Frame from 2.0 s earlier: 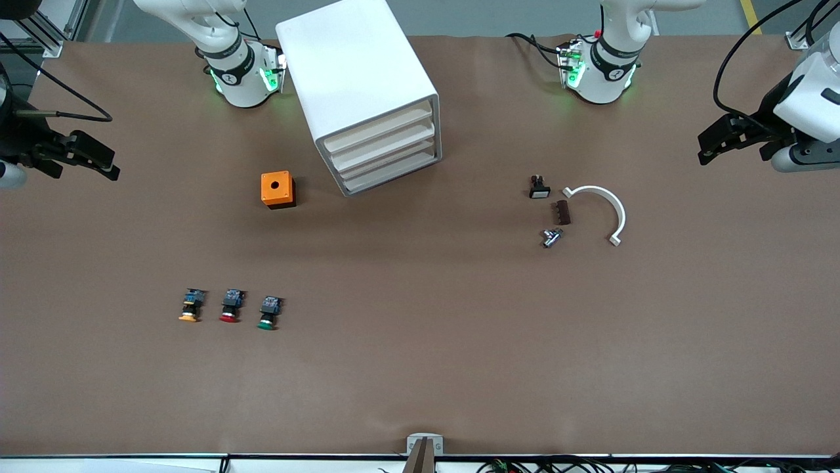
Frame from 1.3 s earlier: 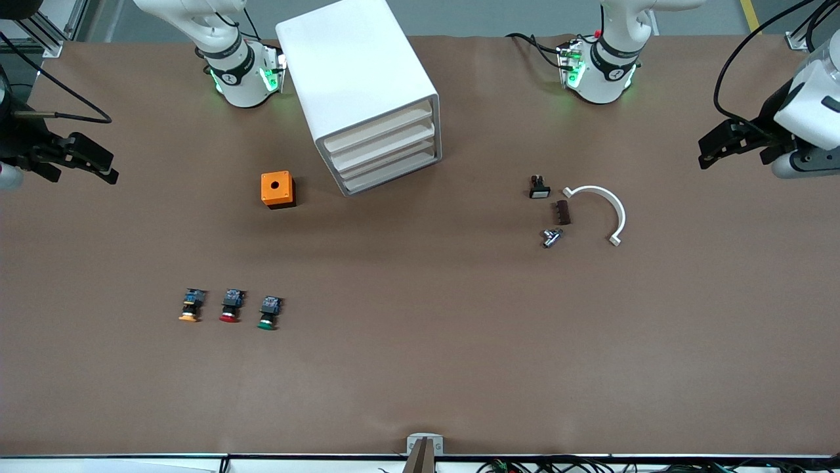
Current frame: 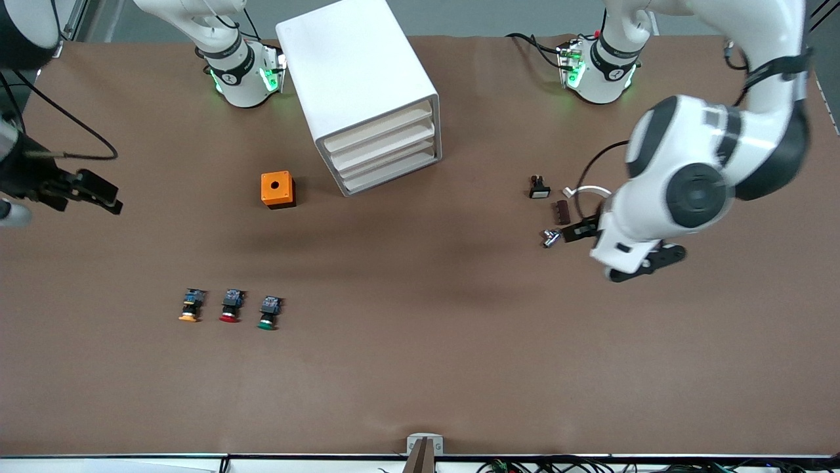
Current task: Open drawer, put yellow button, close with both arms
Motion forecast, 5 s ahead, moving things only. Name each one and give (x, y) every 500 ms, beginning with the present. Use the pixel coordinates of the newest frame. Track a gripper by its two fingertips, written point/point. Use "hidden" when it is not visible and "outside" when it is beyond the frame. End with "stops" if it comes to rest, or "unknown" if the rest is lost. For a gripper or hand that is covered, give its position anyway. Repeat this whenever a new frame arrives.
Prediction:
yellow push button: (192, 306) (192, 306) (192, 306) (192, 306) (192, 306) (192, 306) (191, 306) (188, 312) (183, 313) (186, 304) (226, 274)
white drawer: (364, 97) (364, 97) (364, 97) (364, 97) (364, 97) (364, 97) (364, 97) (364, 97) (372, 116) (385, 140) (388, 148)
robot's left gripper: (573, 231)/(615, 216) (512, 231)/(540, 202) (457, 204)/(467, 165) (426, 193)/(420, 160) (401, 169)/(393, 142) (389, 150)/(383, 131) (380, 134)/(377, 126) (382, 134)/(380, 130) (385, 145)/(384, 141) (408, 181)/(407, 177) (416, 198)/(414, 187)
robot's right gripper: (69, 207)/(119, 210) (98, 240)/(143, 243) (120, 268)/(160, 274) (145, 285)/(181, 291) (164, 289)/(196, 296) (179, 290)/(207, 294) (191, 294)/(203, 295) (186, 301)/(198, 301) (177, 304)/(190, 303) (183, 291)/(197, 291) (212, 261)/(226, 265)

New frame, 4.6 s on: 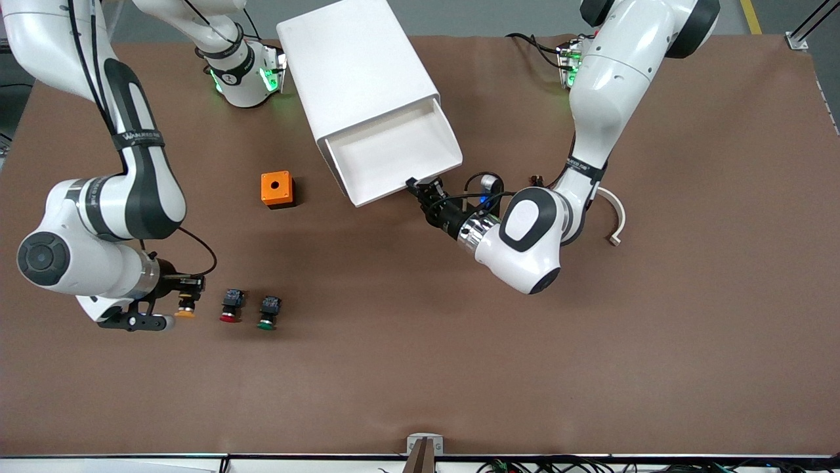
yellow push button: (188, 301) (240, 264) (293, 227) (348, 198) (381, 183) (389, 180) (390, 180) (390, 180) (387, 175) (379, 156) (370, 132)
white drawer: (388, 147) (388, 148) (388, 150) (388, 150) (388, 150) (388, 150) (388, 150) (388, 150) (384, 143) (375, 122) (365, 98)
robot's left gripper: (409, 185)/(408, 180) (421, 206)/(418, 188) (462, 246)/(458, 214) (510, 267)/(512, 229) (527, 257)/(542, 220) (529, 254)/(561, 229) (497, 261)/(532, 242) (452, 238)/(489, 228) (412, 208)/(450, 197) (388, 174)/(424, 163) (378, 150)/(414, 140)
robot's right gripper: (188, 285)/(202, 286) (226, 251)/(240, 256) (302, 211)/(314, 220) (363, 178)/(371, 190) (400, 170)/(405, 182) (400, 165)/(406, 182) (365, 163)/(380, 198) (266, 199)/(290, 231) (173, 219)/(207, 242) (86, 223)/(126, 235) (64, 208)/(110, 216)

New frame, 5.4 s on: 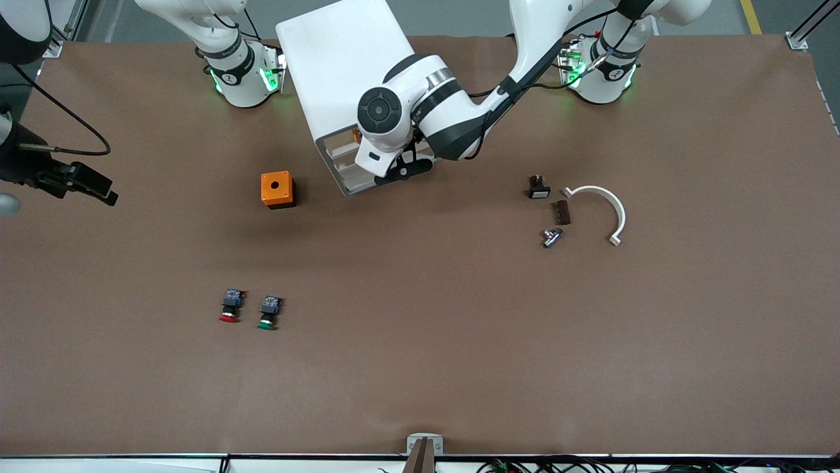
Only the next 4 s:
robot's left gripper: (380, 150)/(415, 138) (436, 218)/(471, 198) (534, 270)/(572, 247) (632, 274)/(678, 256) (667, 234)/(722, 223) (706, 184)/(764, 175) (706, 166)/(763, 158) (699, 152)/(756, 145) (697, 150)/(754, 143)

